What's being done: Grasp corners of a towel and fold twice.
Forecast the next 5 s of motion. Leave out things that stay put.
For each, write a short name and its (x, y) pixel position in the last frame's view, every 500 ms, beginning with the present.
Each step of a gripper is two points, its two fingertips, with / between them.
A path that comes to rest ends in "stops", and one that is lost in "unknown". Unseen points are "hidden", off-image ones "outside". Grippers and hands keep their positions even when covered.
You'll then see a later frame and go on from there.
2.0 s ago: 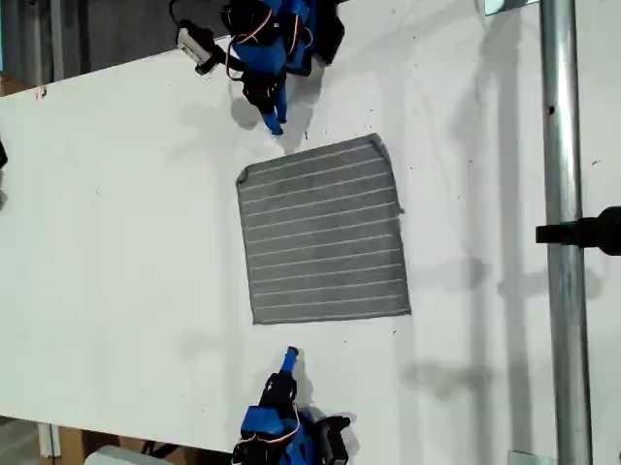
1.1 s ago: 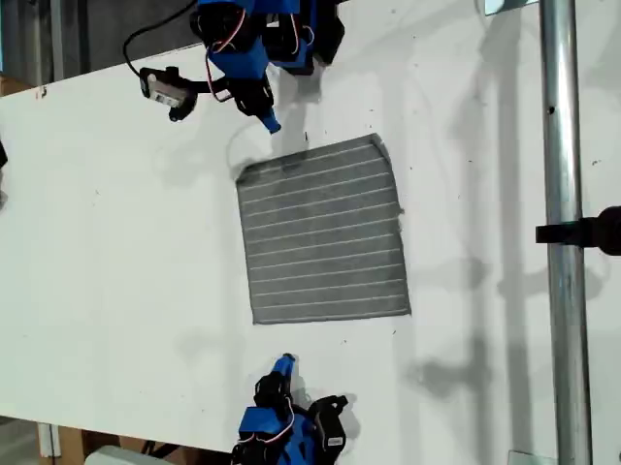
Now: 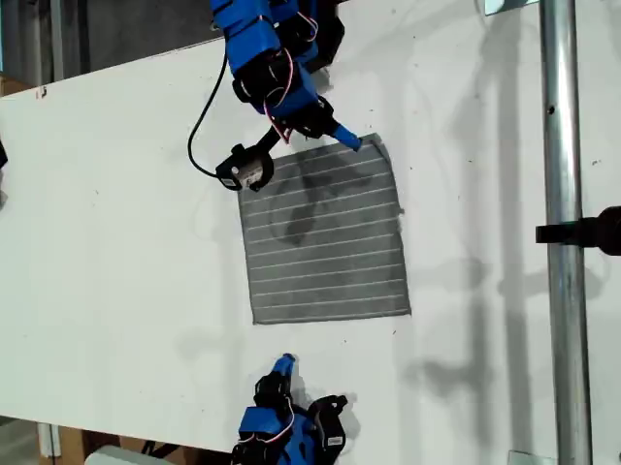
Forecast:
robot's left gripper: (289, 357)/(289, 356) (289, 357)/(289, 356) (290, 357)/(290, 356) (290, 357)/(290, 356) (291, 357)/(291, 356) (291, 357)/(291, 356) (291, 357)/(291, 356) (291, 357)/(291, 356) (286, 350)/(286, 350) (299, 329)/(299, 329) (327, 328)/(352, 320)
robot's right gripper: (324, 132)/(298, 114) (343, 137)/(322, 119) (356, 147)/(338, 133) (360, 154)/(358, 153) (344, 148)/(323, 127) (349, 144)/(324, 125) (356, 148)/(332, 129) (359, 162)/(354, 158) (360, 166)/(359, 165) stops

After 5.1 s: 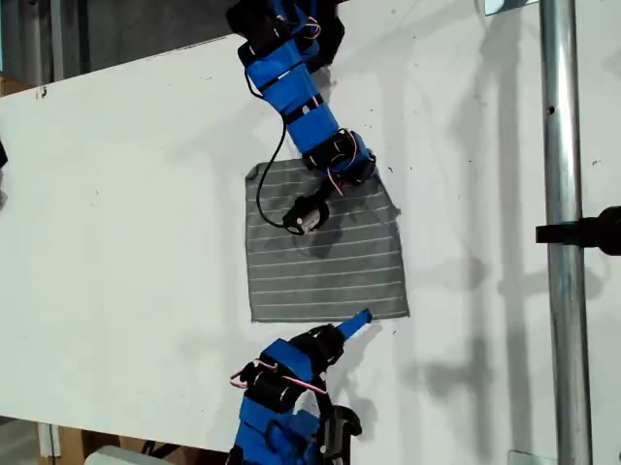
gray striped towel: (324, 241) (324, 241) (322, 241) (316, 240) (317, 243) (312, 243) (282, 241) (271, 240) (279, 239) stops
robot's left gripper: (332, 325)/(362, 316) (361, 310)/(390, 298) (380, 310)/(405, 299) (381, 308)/(381, 308) (376, 316)/(377, 316) (321, 313)/(322, 312) (256, 312)/(256, 312) (250, 317)/(251, 317) (289, 315)/(289, 314) (288, 324)/(303, 303) (275, 340)/(290, 310)
robot's right gripper: (358, 169)/(357, 168) (358, 168)/(357, 168) (358, 168)/(357, 168) (357, 169)/(357, 168) (383, 174)/(383, 173) (329, 178)/(328, 177) (260, 188)/(260, 187) (242, 182)/(241, 181) (281, 169)/(281, 169) (271, 156)/(261, 137) (255, 127)/(256, 106)

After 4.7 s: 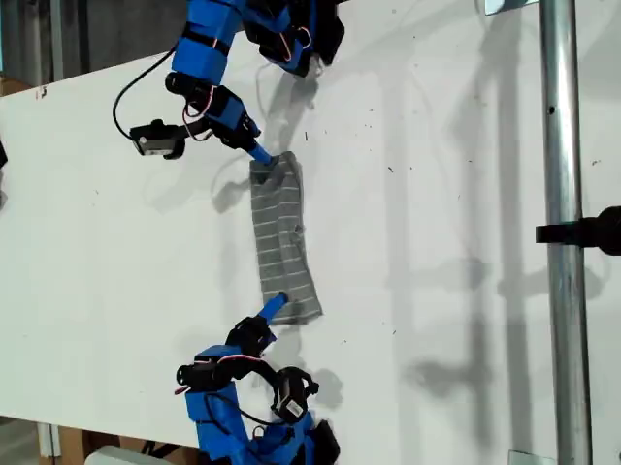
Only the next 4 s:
gray striped towel: (282, 241) (282, 241) (283, 221) (283, 200) (284, 187) (287, 201) (284, 207) stops
robot's left gripper: (271, 337)/(286, 308) (281, 345)/(285, 338) (286, 353)/(286, 353) (286, 353)/(286, 353) (285, 353)/(285, 353) (285, 353)/(285, 353) (285, 353)/(285, 353) (286, 352)/(286, 352) (294, 340)/(296, 338)
robot's right gripper: (256, 139)/(250, 118) (263, 131)/(266, 108) (268, 163)/(270, 135) (273, 173)/(273, 167) (266, 118)/(266, 118) (261, 206)/(261, 206) (242, 231)/(243, 212) (202, 157)/(203, 155) (263, 131)/(263, 130)

